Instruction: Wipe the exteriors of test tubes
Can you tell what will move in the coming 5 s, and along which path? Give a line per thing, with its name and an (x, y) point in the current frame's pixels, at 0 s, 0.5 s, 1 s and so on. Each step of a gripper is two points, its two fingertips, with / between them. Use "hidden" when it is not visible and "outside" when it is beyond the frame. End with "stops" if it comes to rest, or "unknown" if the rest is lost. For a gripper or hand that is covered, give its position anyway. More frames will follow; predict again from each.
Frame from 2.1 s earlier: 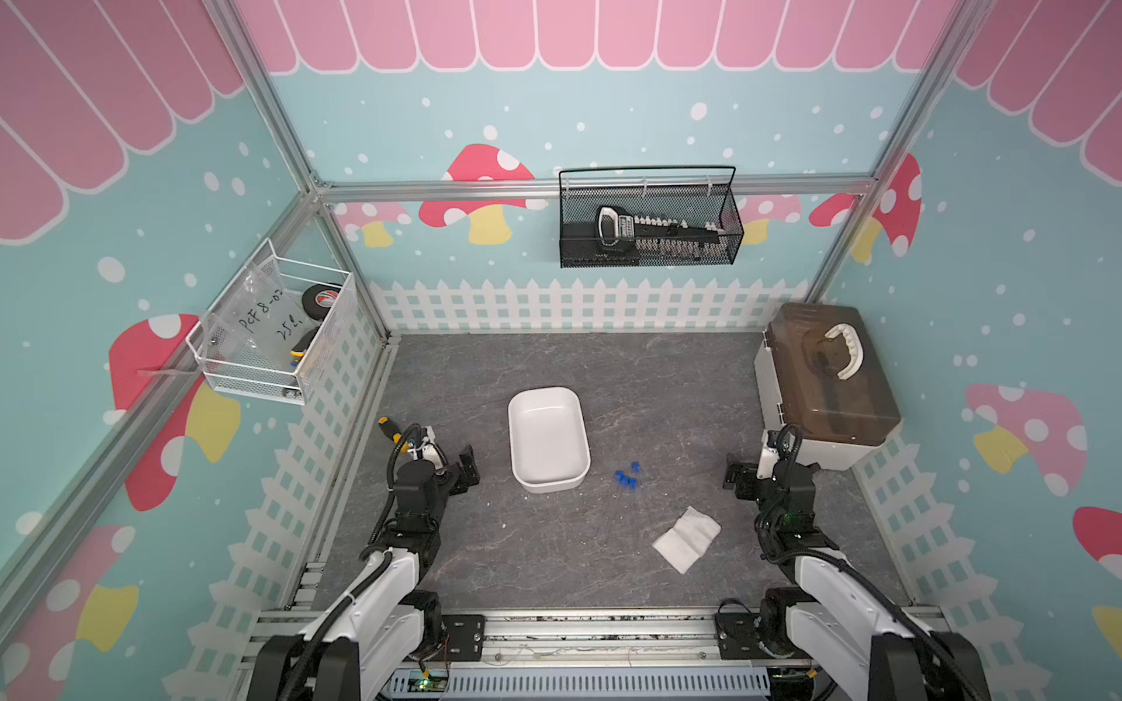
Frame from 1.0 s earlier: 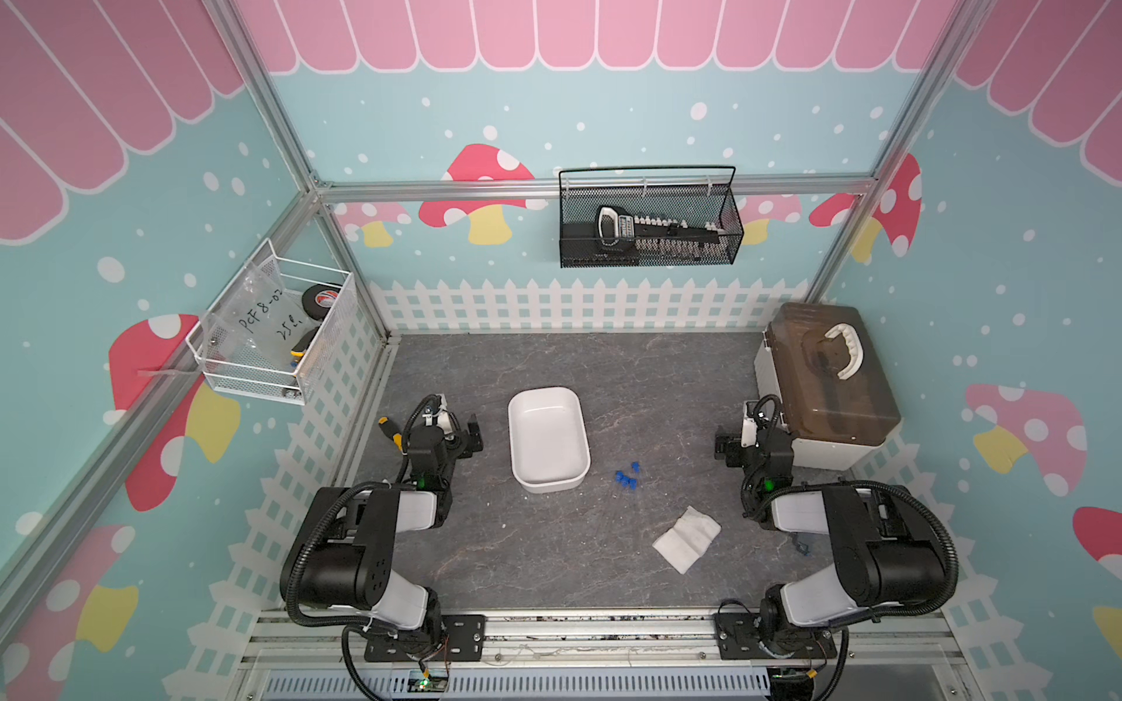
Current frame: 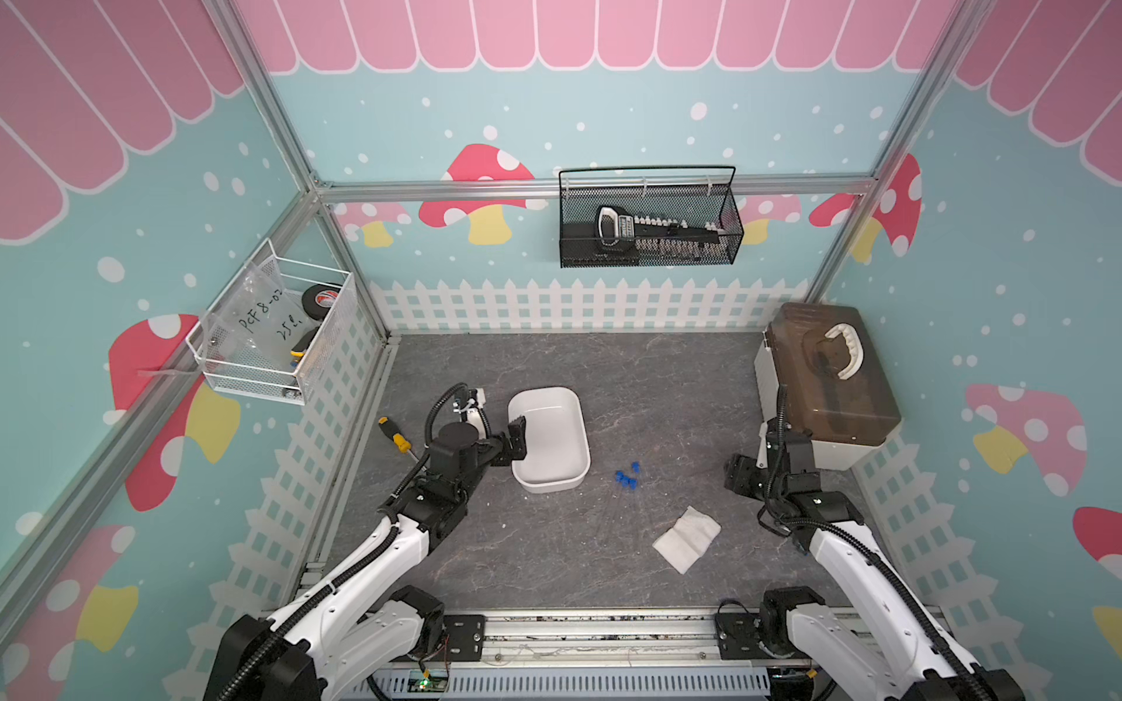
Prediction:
white wiping cloth: (687, 540) (687, 540) (687, 540) (688, 538) (695, 524) (707, 496) (706, 498) (708, 499) stops
robot's left gripper: (479, 420)/(522, 419) (506, 451)/(547, 453) (509, 459)/(549, 461) (511, 461)/(552, 464) (540, 471)/(579, 480) (600, 463)/(636, 477) (630, 463)/(663, 476) (629, 470)/(659, 481) (627, 468)/(656, 478) (577, 514)/(604, 527) (578, 520)/(602, 532)
robot's right gripper: (726, 464)/(758, 473) (702, 500)/(733, 505) (695, 513)/(720, 515) (704, 522)/(706, 523) (708, 498)/(709, 498) (714, 480)/(715, 480) (719, 481)/(720, 481) (718, 484)/(719, 484) (718, 488)/(719, 488) stops

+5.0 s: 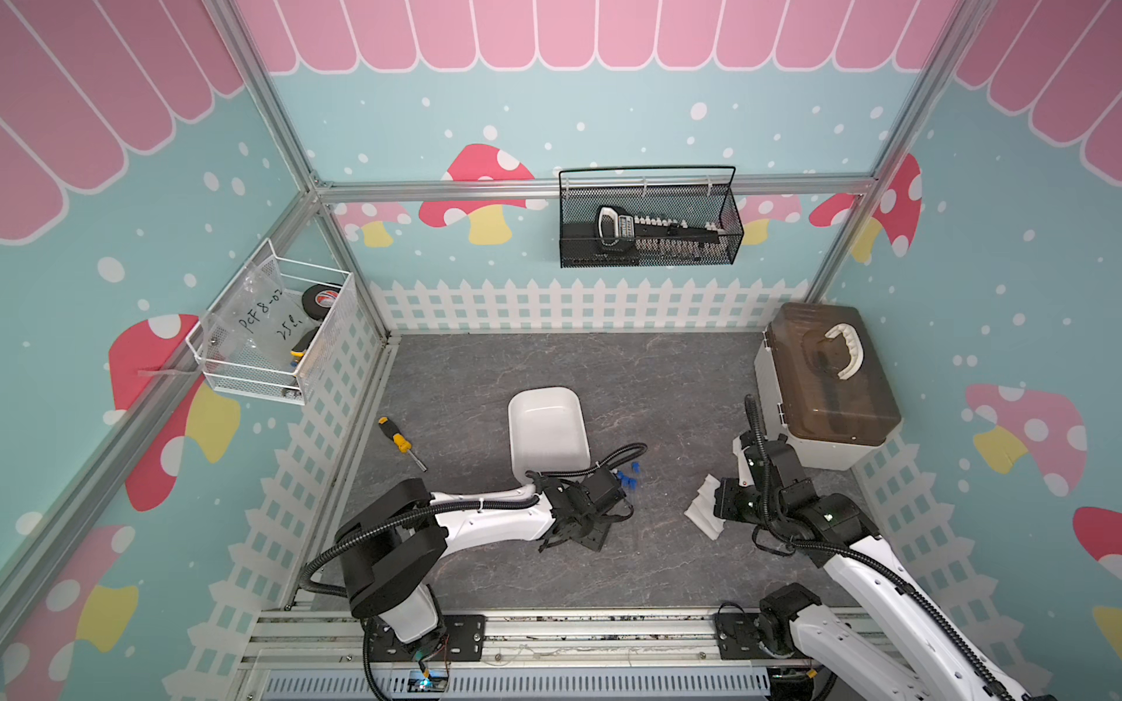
white wiping cloth: (707, 508) (707, 508) (707, 508) (707, 508) (707, 508) (707, 508) (703, 503) (688, 479) (669, 445) (642, 393) (637, 399)
blue-capped test tube: (603, 501) (603, 501) (603, 501) (603, 501) (605, 501) (608, 501) (612, 497) (621, 478) (629, 455) (639, 428) (644, 420)
blue-capped test tube: (617, 513) (617, 513) (617, 513) (617, 513) (624, 515) (634, 518) (649, 524) stops
blue-capped test tube: (633, 496) (633, 496) (633, 496) (633, 496) (640, 497) (652, 498) (675, 500) (682, 501) (690, 501) stops
robot's left gripper: (578, 520)/(602, 532) (580, 522)/(602, 534) (582, 524)/(599, 533) (588, 527)/(597, 532) (595, 527)/(604, 532) (597, 527)/(602, 530) (598, 527)/(603, 530) (602, 507)/(606, 508) (622, 490)/(626, 491) (641, 462)/(643, 462) (646, 450)/(648, 450)
robot's right gripper: (716, 493)/(717, 494) (716, 494)/(717, 494) (716, 495)/(717, 495) (716, 495)/(717, 495) (716, 495)/(717, 495) (716, 495)/(717, 495) (715, 496)/(716, 496) (702, 484)/(702, 484) (678, 432)/(678, 432) (649, 358)/(649, 359) (649, 396)/(649, 397)

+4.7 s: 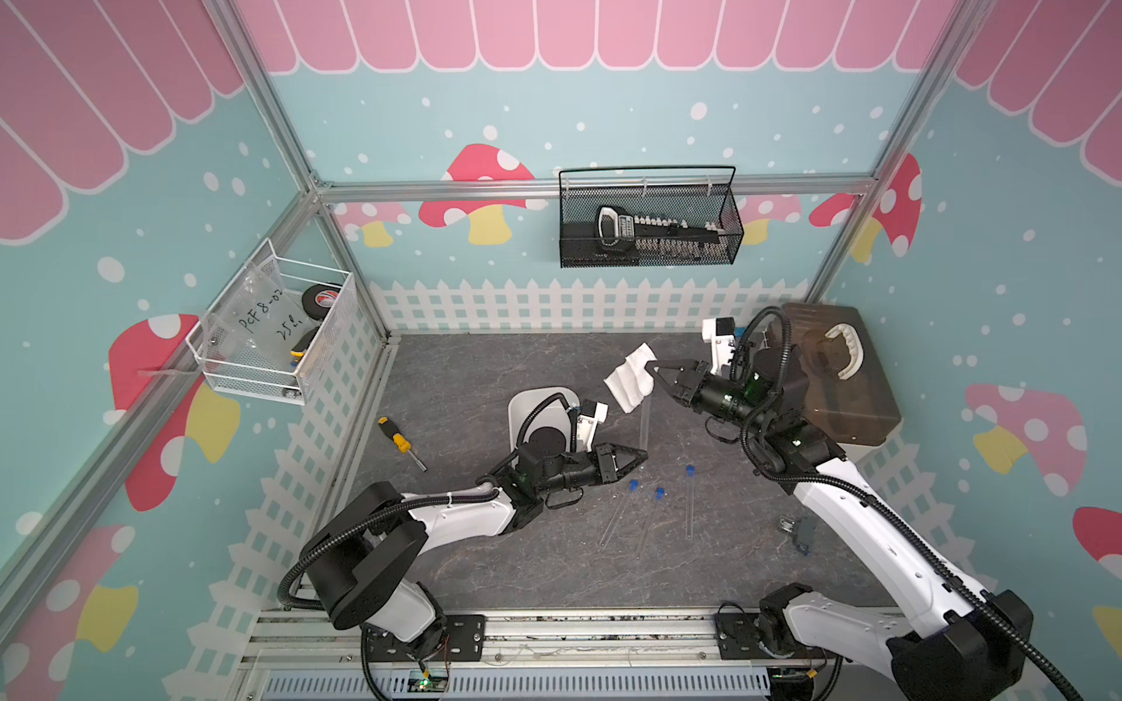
white wiping cloth: (631, 379) (642, 412) (650, 422) (650, 428) (652, 428) (648, 432) (648, 441) (649, 449) (652, 490) (654, 501) (656, 503)
blue-capped test tube: (643, 421) (645, 419) (650, 422) (653, 425) (654, 426) (650, 427) (647, 435) (646, 442) (623, 504) stops
robot's left gripper: (644, 456)/(646, 456) (643, 454)/(645, 453) (640, 457)/(642, 456) (639, 457)/(641, 456) (639, 457)/(641, 456) (638, 457)/(640, 456) (634, 461)/(636, 460) (629, 465)/(632, 464) (625, 465)/(629, 465) (623, 466)/(627, 465) (616, 467)/(620, 467)
robot's right gripper: (647, 365)/(647, 365) (652, 396)/(652, 397) (659, 407)/(659, 408) (662, 419)/(662, 419) (657, 421)/(658, 421) (655, 418)/(662, 424) (658, 423)/(665, 429) (659, 425)/(666, 431) (665, 415)/(674, 421) (657, 431)/(667, 436) (649, 474)/(660, 478)

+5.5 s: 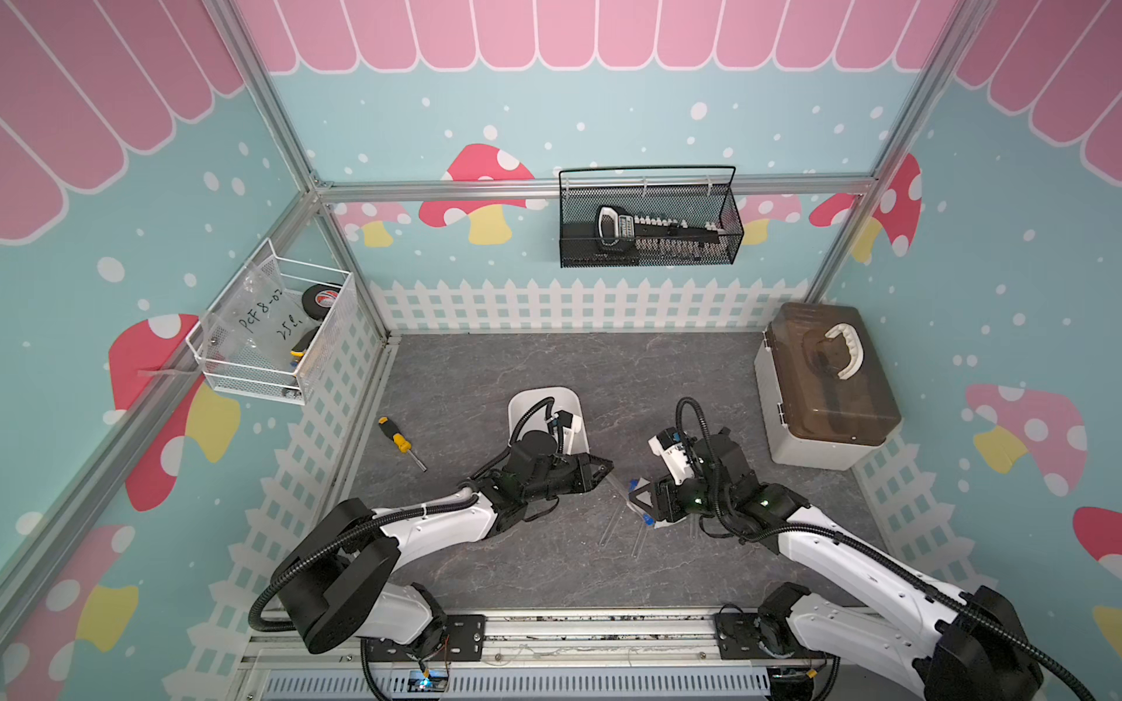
blue-capped test tube: (629, 498) (625, 491) (620, 483) (612, 463) (607, 445) (610, 435) (612, 433) (612, 433) (607, 429) (608, 439) (609, 450)
robot's left gripper: (608, 466)/(612, 465) (598, 453)/(602, 453) (597, 451)/(601, 450) (576, 442)/(590, 439) (585, 485)/(599, 485) (600, 480)/(614, 482) (611, 475)/(619, 477) (615, 474)/(618, 475) (612, 471)/(615, 472) (615, 481)/(618, 482) (614, 485)/(617, 486)
robot's right gripper: (630, 496)/(646, 489) (613, 505)/(628, 490) (612, 501)/(615, 496) (605, 486)/(608, 483) (591, 463)/(595, 462) (592, 450)/(595, 450) (593, 449)/(596, 449) (588, 450)/(599, 451) (600, 437)/(616, 441) (611, 398)/(623, 402) (610, 403)/(612, 404)

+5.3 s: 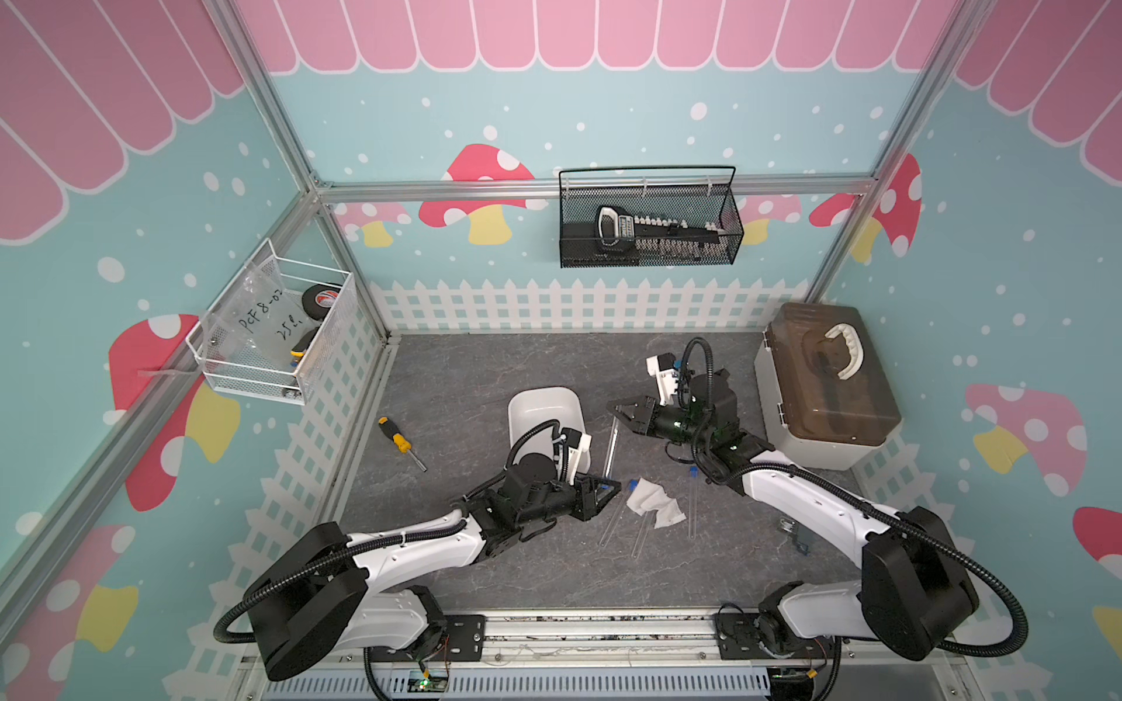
white wiping cloth: (657, 505) (657, 505) (657, 505) (657, 505) (657, 505) (655, 505) (653, 480) (643, 439) (626, 428) (608, 418) (603, 425)
blue-capped test tube: (610, 456) (605, 452) (601, 449) (589, 447) (587, 450) (590, 453) (593, 455) (598, 456) (604, 456) stops
robot's left gripper: (611, 484)/(620, 487) (616, 484)/(622, 485) (611, 483)/(614, 484) (588, 483)/(592, 484) (589, 487)/(593, 488) (592, 490)/(596, 491) (593, 490)/(597, 491) (602, 497)/(605, 498) (611, 491)/(614, 492) stops
robot's right gripper: (608, 405)/(611, 406) (606, 408)/(608, 408) (603, 412)/(619, 416) (645, 462)/(670, 465) (663, 509)/(688, 515) (655, 505)/(666, 509) (659, 507)/(660, 507) (641, 388)/(642, 388) (617, 407)/(618, 407) (607, 395)/(608, 395) (624, 449)/(624, 449)

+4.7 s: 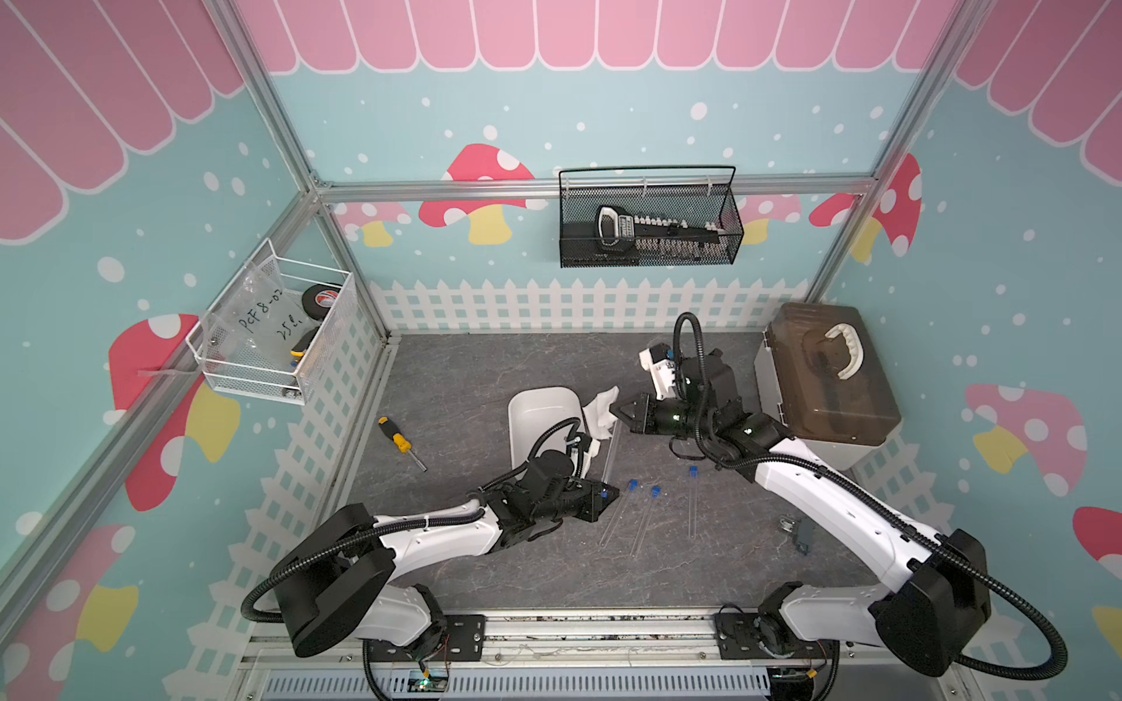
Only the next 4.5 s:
white wiping cloth: (601, 414) (604, 433) (607, 452) (607, 459) (604, 459) (600, 456) (596, 448) (600, 438) (603, 425) (603, 442)
robot's right gripper: (610, 408)/(611, 408) (626, 451)/(627, 451) (629, 463)/(637, 465) (619, 450)/(634, 454) (604, 457)/(609, 459) (601, 451)/(605, 451) (598, 441)/(601, 442) (601, 433)/(606, 434) (602, 415)/(606, 416) (601, 437)/(606, 437)

